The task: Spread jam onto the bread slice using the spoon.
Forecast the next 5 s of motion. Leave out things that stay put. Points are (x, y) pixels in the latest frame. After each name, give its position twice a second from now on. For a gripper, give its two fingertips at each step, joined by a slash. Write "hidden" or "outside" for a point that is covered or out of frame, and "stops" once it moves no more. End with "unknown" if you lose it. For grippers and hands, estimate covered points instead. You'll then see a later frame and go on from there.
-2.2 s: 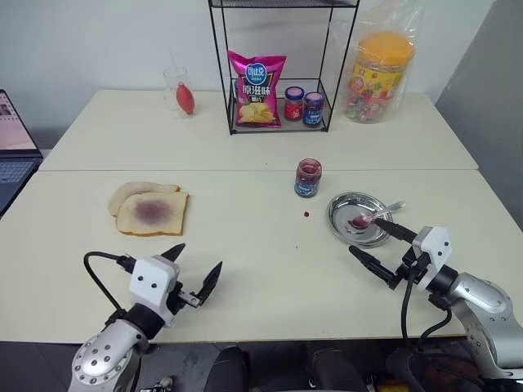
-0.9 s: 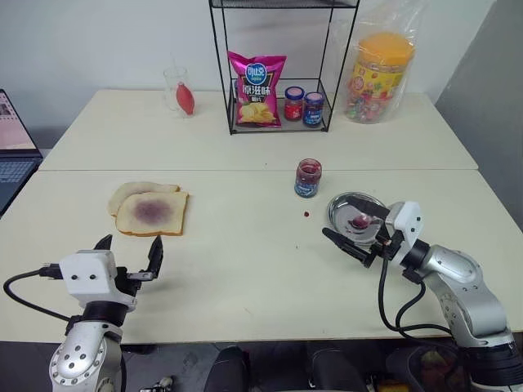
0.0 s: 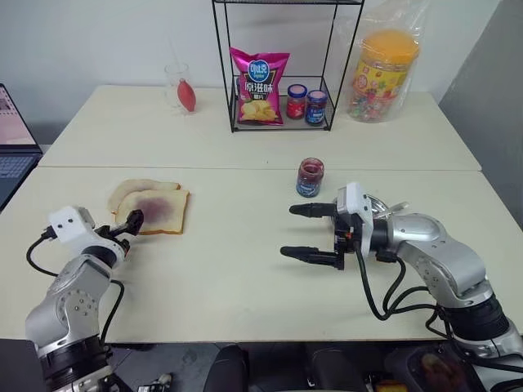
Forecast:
bread slice with purple stain: (152, 213) (156, 210) (162, 205) (215, 211) (275, 244) (276, 249) (273, 240) stops
left gripper: (139, 212)/(132, 229) (141, 210)/(137, 222) (141, 206)/(139, 214) (194, 201)/(195, 207) (253, 219)/(258, 223) (261, 222)/(265, 227) (261, 212)/(266, 219) (258, 204)/(263, 219) (252, 187)/(260, 214) (269, 184)/(275, 226) (294, 208)/(295, 258)
right gripper: (280, 251)/(289, 210) (281, 250)/(289, 208) (281, 248)/(289, 205) (302, 250)/(309, 206) (334, 269)/(338, 223) (339, 282)/(344, 235) (337, 283)/(343, 236) (334, 283)/(341, 237) (341, 261)/(354, 219) (374, 210)/(400, 191) (398, 191)/(419, 196)

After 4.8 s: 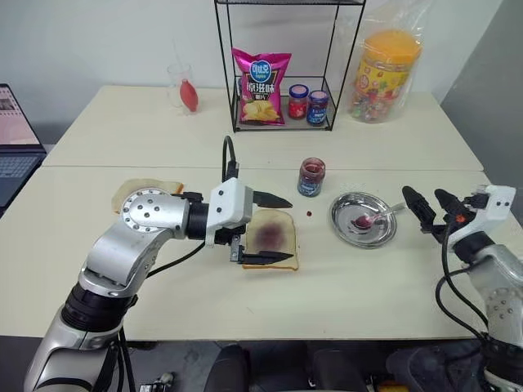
metal spoon: (376, 216) (376, 216) (374, 216) (366, 192) (354, 154) (336, 141) (327, 152) (317, 163) (317, 161) (319, 156) (316, 153)
left gripper: (293, 206)/(294, 256) (295, 212)/(296, 261) (292, 213)/(293, 261) (276, 200)/(283, 245) (252, 179)/(269, 216) (247, 179)/(268, 211) (250, 182)/(270, 215) (252, 186)/(272, 218) (254, 187)/(273, 219) (255, 186)/(274, 218) (249, 191)/(267, 224)
right gripper: (404, 188)/(436, 190) (389, 196)/(392, 203) (385, 194)/(388, 201) (378, 165)/(380, 172) (367, 115)/(369, 123) (344, 102)/(346, 110) (330, 120)/(333, 127) (316, 138)/(319, 144) (320, 136)/(323, 142) (328, 128)/(330, 135) (327, 121)/(330, 128)

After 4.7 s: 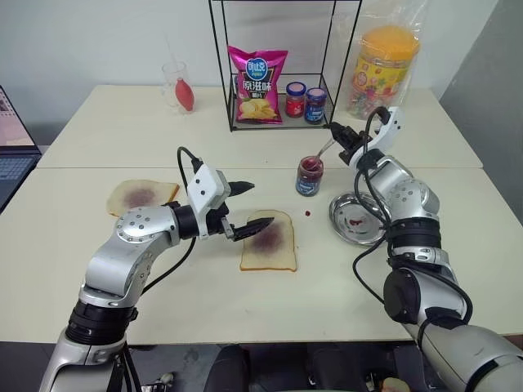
metal spoon: (319, 154) (314, 153) (309, 153) (298, 167) (271, 194) (253, 211) (251, 212) (253, 215) (257, 222) stops
left gripper: (255, 185)/(275, 217) (245, 195)/(263, 229) (235, 205)/(251, 240) (226, 220)/(240, 256) (219, 239)/(233, 275) (214, 249)/(228, 284) (210, 247)/(226, 281) stops
right gripper: (330, 123)/(333, 131) (325, 119)/(328, 127) (321, 115)/(323, 123) (305, 127)/(307, 133) (262, 164)/(266, 163) (234, 189)/(239, 183) (230, 194)/(235, 187) (231, 198)/(236, 191) (233, 208)/(238, 202) (241, 208)/(244, 204) (251, 199)/(254, 199)

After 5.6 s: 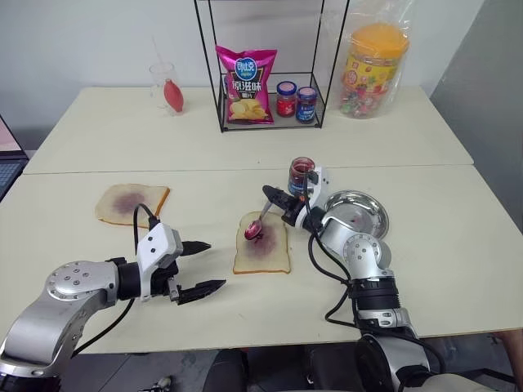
metal spoon: (259, 220) (262, 221) (264, 223) (266, 225) (275, 219) (268, 221) (283, 238) (274, 216) (362, 189) (381, 201) (375, 212)
left gripper: (212, 245)/(227, 280) (212, 247)/(227, 282) (213, 249)/(228, 284) (213, 252)/(228, 287) (213, 252)/(228, 287) (214, 252)/(229, 287) (217, 256)/(231, 292) (219, 243)/(235, 278) (275, 209)/(288, 251) (307, 210)/(320, 250) (313, 210)/(325, 250)
right gripper: (263, 187)/(266, 192) (267, 189)/(269, 194) (270, 191)/(272, 196) (273, 193)/(275, 198) (282, 187)/(284, 193) (275, 189)/(278, 195) (288, 207)/(290, 213) (280, 177)/(282, 183) (379, 154)/(381, 161) (399, 172)/(402, 180) (392, 185)/(394, 193)

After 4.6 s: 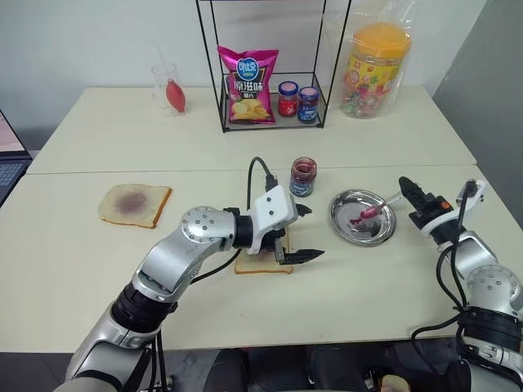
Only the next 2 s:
metal spoon: (382, 206) (373, 214) stops
left gripper: (312, 212)/(325, 252) (313, 210)/(325, 250) (311, 210)/(322, 249) (301, 205)/(314, 243) (283, 187)/(299, 224)
right gripper: (400, 178)/(402, 186) (390, 187)/(392, 195) (382, 192)/(387, 198) (390, 187)/(409, 191) (401, 174)/(426, 179)

